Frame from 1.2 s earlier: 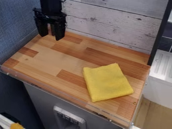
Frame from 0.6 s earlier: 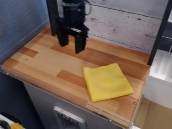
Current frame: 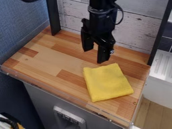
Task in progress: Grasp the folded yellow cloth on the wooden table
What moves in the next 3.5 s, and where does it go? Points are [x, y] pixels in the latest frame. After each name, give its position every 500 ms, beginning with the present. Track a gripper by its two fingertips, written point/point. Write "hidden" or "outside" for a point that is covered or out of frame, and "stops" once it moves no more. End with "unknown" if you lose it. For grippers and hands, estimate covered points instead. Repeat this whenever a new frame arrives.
black robot gripper: [88, 50]/[102, 62] [97, 55]/[110, 67] [105, 60]/[113, 67] [107, 66]/[111, 70] [106, 74]/[109, 76] [110, 80]/[112, 82] [110, 82]/[112, 84] [109, 84]/[111, 86]

